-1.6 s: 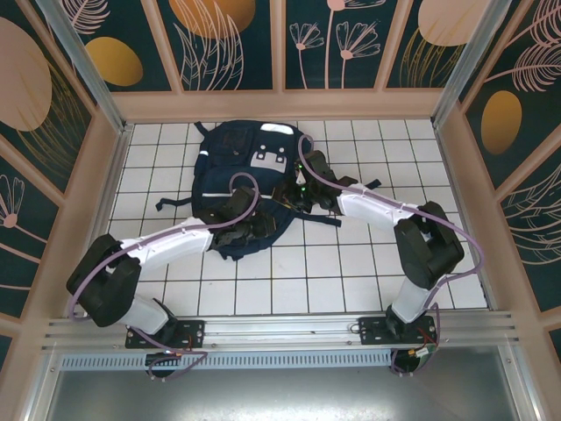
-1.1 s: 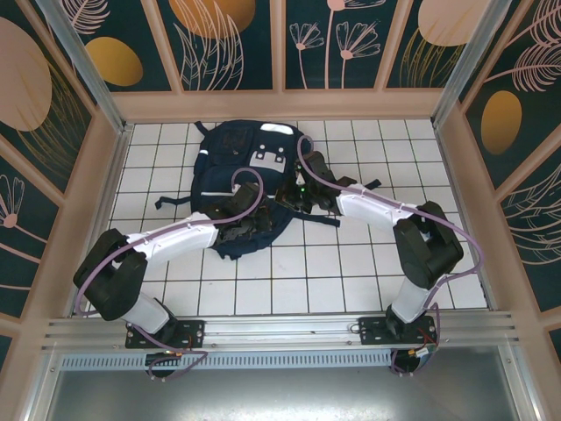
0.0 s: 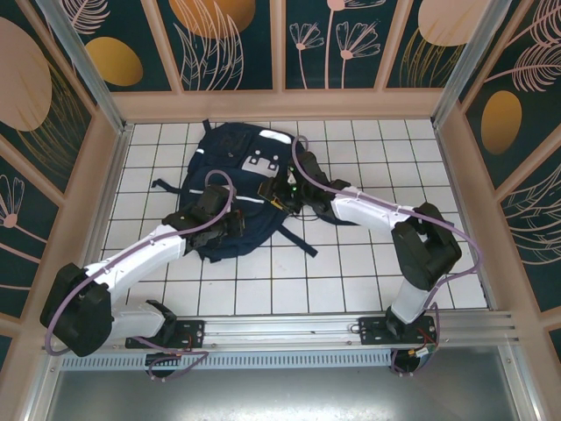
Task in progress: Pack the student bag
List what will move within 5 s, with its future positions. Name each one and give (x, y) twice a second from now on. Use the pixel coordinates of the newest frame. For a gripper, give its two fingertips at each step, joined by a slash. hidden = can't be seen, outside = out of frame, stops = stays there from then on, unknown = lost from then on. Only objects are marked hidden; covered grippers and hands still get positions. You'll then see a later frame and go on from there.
navy blue backpack: (242, 188) (242, 189) (243, 190) (245, 191) (250, 192) (256, 190) (262, 188) stops
left gripper: (243, 223)/(239, 225) (246, 224)/(242, 226) (248, 225)/(244, 228) (237, 226)/(234, 228) (224, 223)/(222, 225) (224, 214)/(220, 216) (230, 207)/(224, 210) (242, 213)/(235, 217) (242, 213)/(234, 217) (237, 213)/(232, 216) (234, 210)/(230, 213)
right gripper: (259, 190)/(273, 203) (262, 196)/(272, 206) (265, 201)/(272, 209) (271, 200)/(275, 204) (285, 193)/(288, 197) (295, 186)/(299, 191) (300, 182)/(306, 190) (293, 191)/(304, 205) (286, 190)/(298, 206) (289, 191)/(297, 203) (298, 188)/(305, 199)

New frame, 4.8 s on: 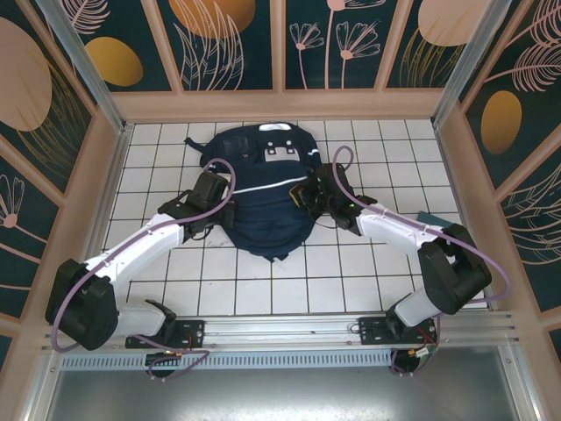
teal wallet: (434, 226) (434, 226) (434, 226) (433, 226) (397, 223) (374, 222) (372, 233) (368, 246) (354, 246) (354, 245) (355, 233)
left gripper: (234, 213)/(231, 216) (233, 205)/(228, 209) (235, 199)/(230, 203) (240, 193)/(234, 199) (246, 190)/(239, 195) (251, 189)/(244, 194) (254, 189)/(247, 195) (257, 190)/(250, 195) (259, 189)/(252, 194) (261, 189)/(254, 194) (267, 186)/(259, 191)
right gripper: (291, 192)/(297, 202) (309, 183)/(318, 195) (367, 182)/(376, 195) (403, 190)/(413, 203) (370, 197)/(383, 210) (348, 189)/(361, 200) (350, 198)/(364, 210) (349, 221)/(365, 235) (340, 237)/(355, 248) (353, 237)/(359, 244) (357, 227)/(361, 232)

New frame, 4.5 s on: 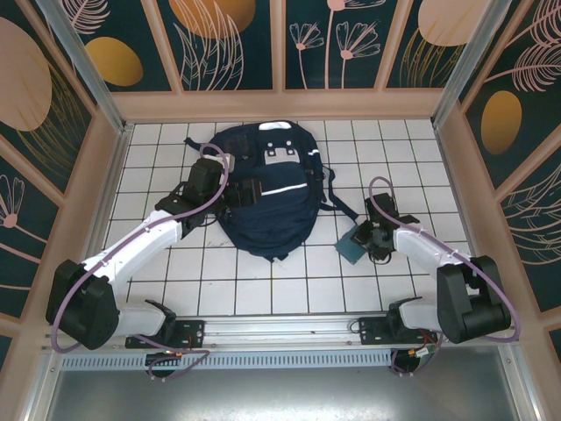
teal wallet: (354, 245) (355, 233) (344, 204) (311, 181) (297, 178) (295, 175) (302, 176) (339, 181) (346, 184) (343, 185) (324, 188)
left gripper: (261, 189)/(254, 194) (267, 186)/(259, 191) (279, 179)/(270, 185) (296, 172)/(287, 180) (300, 173)/(290, 182) (300, 172)/(292, 181) (299, 171)/(290, 181) (293, 189)/(285, 192) (297, 212)/(290, 210) (291, 206)/(288, 205) (286, 203)/(283, 202)
right gripper: (353, 237)/(359, 244) (357, 227)/(361, 232) (350, 201)/(354, 205) (322, 176)/(325, 180) (307, 173)/(310, 177) (300, 171)/(303, 175) (309, 171)/(312, 175) (346, 177)/(349, 181) (353, 182)/(356, 185) (350, 182)/(352, 186) (331, 185)/(333, 188)

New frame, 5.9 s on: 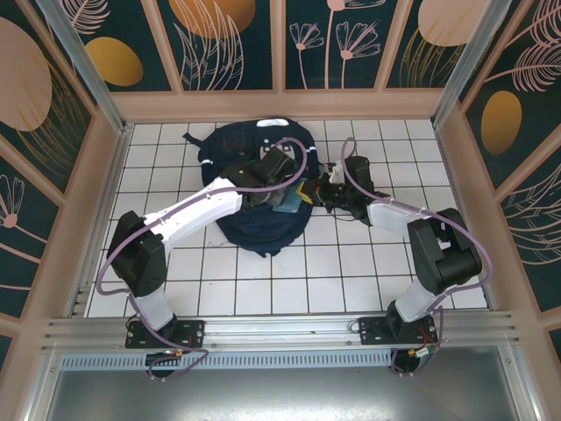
navy blue backpack: (261, 183) (263, 183) (264, 182) (267, 182) (272, 184) (288, 191) (291, 192) (293, 191) (295, 187) (297, 183) (296, 182)
teal wallet: (290, 194) (289, 190) (287, 186) (285, 183) (282, 186) (294, 191) (299, 190) hidden hidden hidden hidden
left gripper: (277, 197)/(274, 196) (277, 195)/(274, 194) (277, 192)/(274, 191) (277, 189)/(275, 188) (280, 189)/(277, 188) (290, 188)/(288, 187) (300, 187)/(296, 186) (315, 179)/(305, 182) (295, 179)/(286, 183) (275, 179)/(268, 183) (260, 182)/(254, 188)
right gripper: (297, 189)/(300, 193) (296, 185)/(299, 189) (295, 180)/(298, 184) (294, 177)/(297, 182) (292, 181)/(295, 188) (302, 181)/(309, 194) (309, 182)/(313, 191) (340, 190)/(350, 206) (338, 186)/(347, 198) (337, 182)/(343, 189) (294, 211)/(301, 216)

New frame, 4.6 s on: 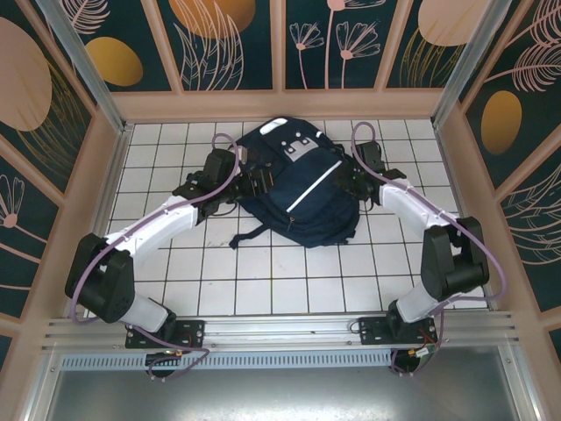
navy blue backpack: (297, 182) (296, 182) (295, 182) (295, 182) (295, 182) (296, 182) (296, 182) (296, 182) (297, 182) (285, 184) (276, 186)
left gripper: (271, 179)/(264, 183) (258, 183)/(252, 189) (252, 188)/(245, 193) (256, 188)/(249, 194) (263, 189)/(256, 196) (271, 195)/(263, 205) (274, 194)/(266, 205) (275, 190)/(267, 200) (277, 193)/(272, 198) (265, 195)/(262, 198) (252, 194)/(248, 196)
right gripper: (337, 182)/(343, 188) (283, 218)/(290, 223) (279, 230)/(288, 231) (280, 228)/(288, 229) (279, 227)/(287, 228) (285, 224)/(290, 225) (287, 224)/(290, 225) (287, 224)/(290, 225) (290, 224)/(293, 225) (306, 215)/(309, 216) (306, 212)/(309, 214)

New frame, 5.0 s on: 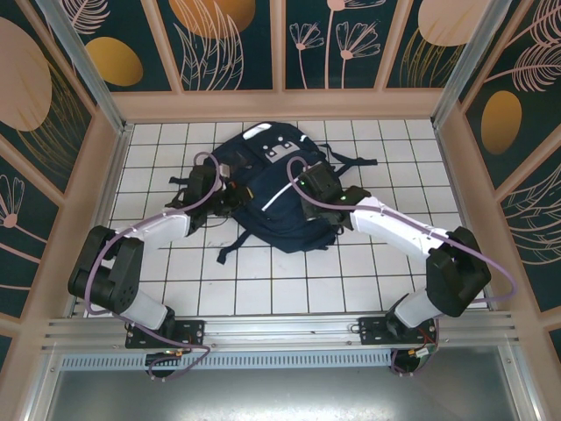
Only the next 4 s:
navy blue backpack: (276, 186) (267, 189) (266, 189) (266, 189) (265, 190) stops
left gripper: (252, 194)/(248, 196) (229, 181)/(224, 187) (225, 197)/(219, 204) (231, 201)/(224, 210) (234, 203)/(227, 212) (238, 209)/(232, 220) (241, 215)/(236, 226) (241, 216)/(237, 224) (238, 216)/(236, 220)
right gripper: (306, 212)/(309, 214) (272, 217)/(279, 221) (265, 213)/(272, 217) (273, 222)/(280, 224) (276, 224)/(282, 225) (272, 226)/(276, 227) (268, 227)/(272, 228) (276, 224)/(279, 225) (308, 209)/(311, 210)

